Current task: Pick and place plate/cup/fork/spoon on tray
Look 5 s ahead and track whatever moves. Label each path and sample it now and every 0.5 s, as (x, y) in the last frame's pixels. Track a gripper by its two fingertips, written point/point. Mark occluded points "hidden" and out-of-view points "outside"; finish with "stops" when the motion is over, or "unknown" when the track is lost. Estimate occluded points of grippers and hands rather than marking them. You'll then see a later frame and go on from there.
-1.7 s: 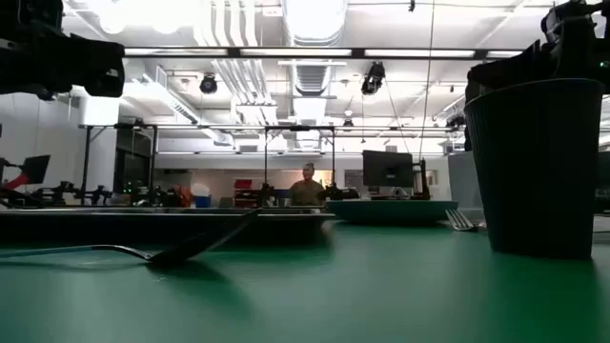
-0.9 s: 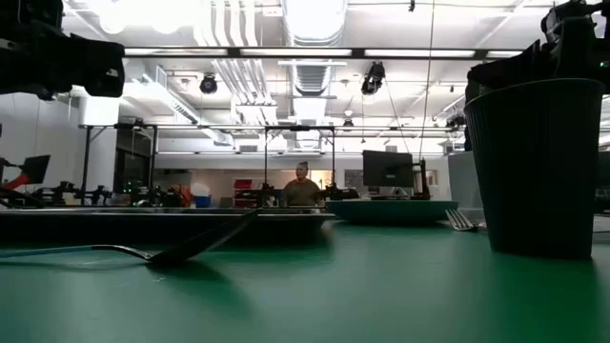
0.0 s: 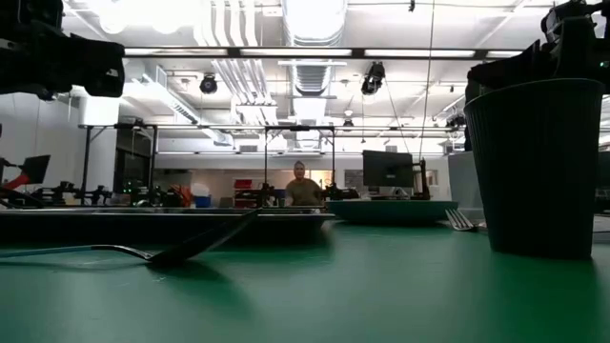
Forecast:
left gripper: (120, 84)/(120, 76) (120, 84)/(120, 76) (120, 84)/(120, 76) (119, 77)/(116, 72) (116, 64)/(109, 64) (114, 58)/(107, 58) stops
right gripper: (471, 78)/(475, 72) (471, 78)/(475, 72) (471, 78)/(475, 72) (471, 78)/(475, 72) (471, 78)/(475, 72) (470, 78)/(474, 72) (469, 69)/(472, 64) (467, 34)/(470, 29) (415, 37)/(416, 32) (372, 72)/(375, 70) (357, 136)/(361, 133)

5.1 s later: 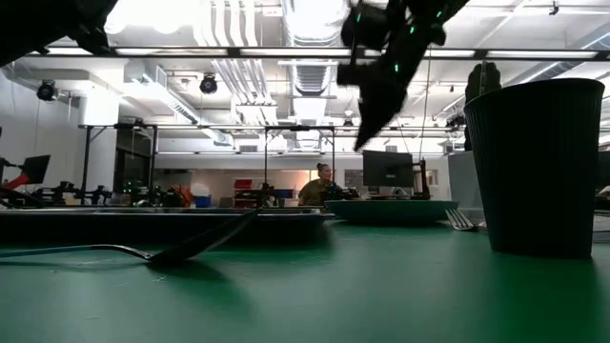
teal plate: (392, 212) (392, 212) (392, 212) (393, 204) (349, 183) (293, 158) (250, 156) (224, 187) (220, 196) (219, 202) (219, 205)
right gripper: (355, 151)/(359, 147) (365, 189)/(370, 185) (372, 216)/(375, 208) (376, 206)/(379, 197) (337, 177)/(340, 169) (288, 146)/(291, 138) (249, 144)/(252, 137) (224, 186)/(229, 178) (221, 198)/(226, 191) (220, 203)/(225, 196) (217, 204)/(225, 197)

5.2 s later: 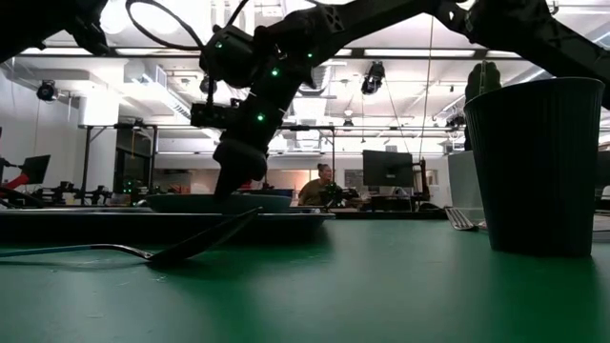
left gripper: (110, 54)/(103, 53) (110, 54)/(103, 53) (109, 54)/(103, 53) (109, 54)/(102, 53) (111, 57)/(104, 56) (116, 63)/(109, 63) (121, 70)/(113, 71) (164, 50)/(156, 50) (268, 30)/(261, 30) (408, 18)/(401, 16) (549, 5)/(541, 2)
right gripper: (215, 203)/(226, 196) (215, 203)/(226, 196) (225, 171)/(234, 164) (235, 140)/(242, 132) (277, 112)/(278, 101) (365, 89)/(355, 71) (454, 66)/(433, 42) (473, 16)/(469, 10) (498, 10)/(491, 6) outside outside

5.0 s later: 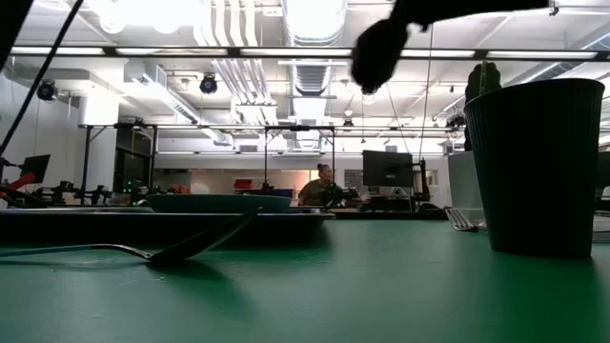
dark ribbed cup: (537, 167) (537, 167) (537, 167) (533, 165) (501, 143) (409, 67) (265, 107) (138, 144) (90, 166) (90, 169) (81, 169)
left gripper: (549, 5)/(541, 2) (540, 14)/(529, 19) (519, 58)/(495, 74) (497, 102)/(464, 122) (449, 107)/(440, 113) (380, 40)/(370, 44) (244, 74)/(236, 79) (128, 107)/(120, 113) (98, 134)/(90, 139) (90, 139)/(83, 145) (90, 139)/(82, 145)

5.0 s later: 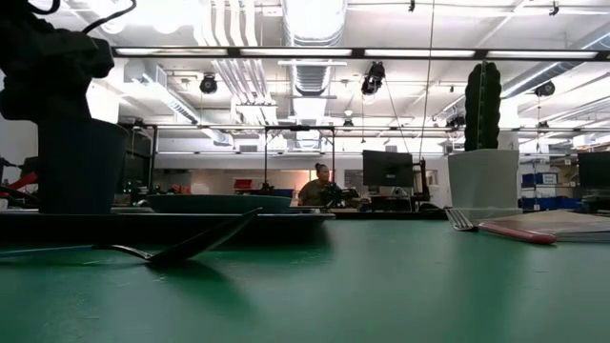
left gripper: (90, 139)/(82, 145) (93, 139)/(69, 144) (111, 106)/(101, 117) (182, 30)/(177, 44) (212, 6)/(209, 17) (204, 4)/(201, 14) (166, 61)/(171, 66) (160, 88)/(159, 95) (162, 80)/(160, 85) stops
right gripper: outside outside (529, 5)/(521, 2) (494, 39)/(486, 23) (496, 131)/(502, 126) (509, 188)/(499, 181) (508, 197)/(498, 191) (506, 196)/(496, 191) (506, 196)/(494, 191) (506, 196)/(491, 190) (500, 208)/(483, 202)

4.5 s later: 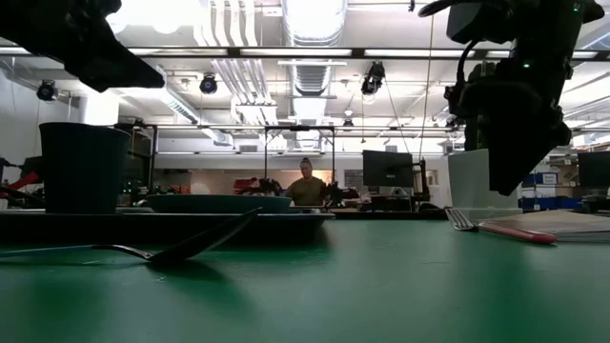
red-handled fork: (499, 228) (496, 228) (492, 228) (496, 229) (496, 228) (457, 189) (341, 143) (269, 154) (228, 169) (224, 176) (229, 191)
left gripper: (164, 81)/(162, 87) (164, 81)/(162, 87) (164, 82)/(162, 88) (164, 83)/(162, 89) (165, 81)/(163, 87) (171, 66)/(169, 74) (177, 12)/(172, 20) (178, 2)/(173, 10) stops
right gripper: (506, 196)/(491, 190) (500, 208)/(483, 202) (494, 220)/(474, 215) (474, 234)/(484, 228) (466, 235)/(463, 230) (435, 196)/(430, 191) (324, 146)/(320, 141) (257, 157)/(254, 153) (219, 175)/(216, 170) (216, 183)/(212, 178) (222, 192)/(218, 187)

